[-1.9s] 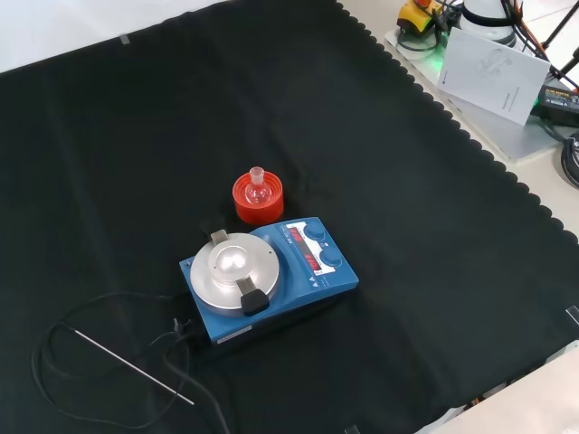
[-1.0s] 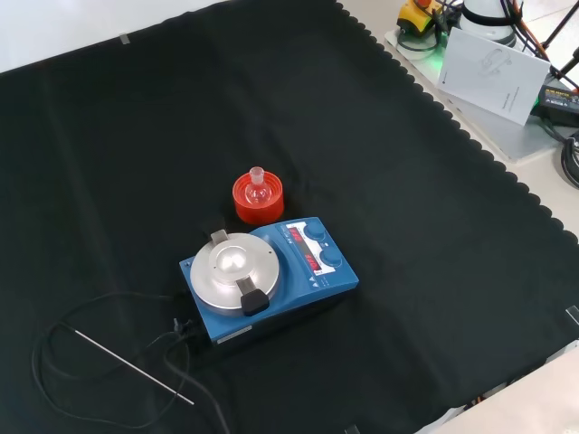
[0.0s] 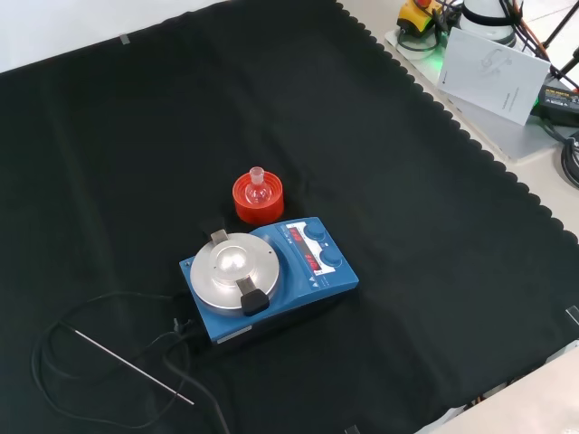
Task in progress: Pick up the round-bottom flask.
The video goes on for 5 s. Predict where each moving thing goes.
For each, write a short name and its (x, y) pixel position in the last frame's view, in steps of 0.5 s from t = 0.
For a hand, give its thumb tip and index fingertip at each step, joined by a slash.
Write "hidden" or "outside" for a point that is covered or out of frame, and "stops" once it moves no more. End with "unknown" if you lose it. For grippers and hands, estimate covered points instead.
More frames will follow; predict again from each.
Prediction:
white five-fingered robot hand: outside outside outside outside outside outside (268, 21)/(184, 20) (272, 38)/(190, 40) (276, 55)/(196, 61) (279, 73)/(202, 82) (280, 92)/(209, 104)

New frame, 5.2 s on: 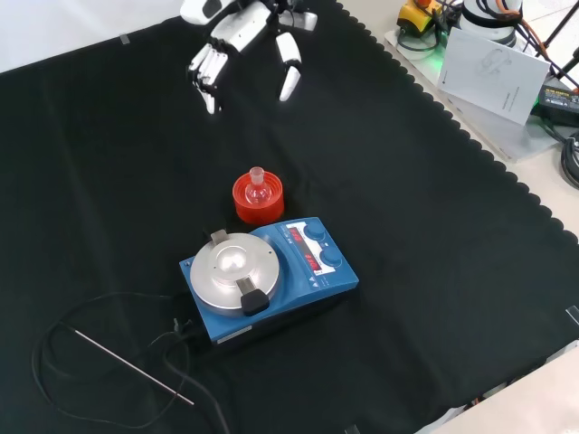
white five-fingered robot hand: (281, 99)/(213, 113) (288, 109)/(221, 125) (297, 116)/(230, 133) (300, 124)/(233, 138) (298, 131)/(230, 140) (289, 139)/(219, 144) (281, 144)/(212, 146) (281, 147)/(214, 148) (283, 154)/(218, 157) (286, 163)/(223, 168) (289, 169)/(226, 174)

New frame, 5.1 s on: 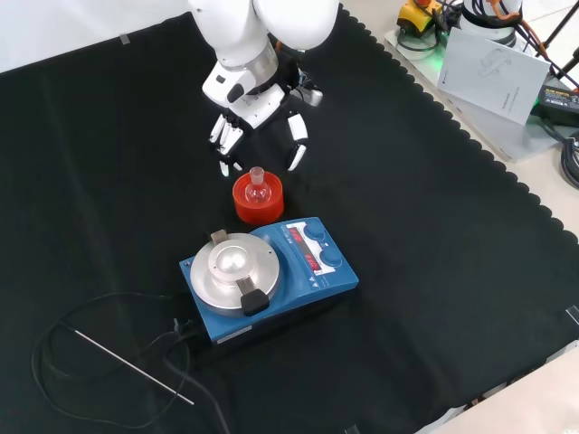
white five-fingered robot hand: (289, 170)/(227, 175) (293, 176)/(231, 183) (292, 177)/(233, 184) (291, 178)/(235, 185) (288, 182)/(240, 188) (282, 183)/(248, 188) (278, 183)/(253, 187) (274, 184)/(254, 186) (267, 182)/(248, 184) (264, 180)/(245, 181) (268, 175)/(248, 177)

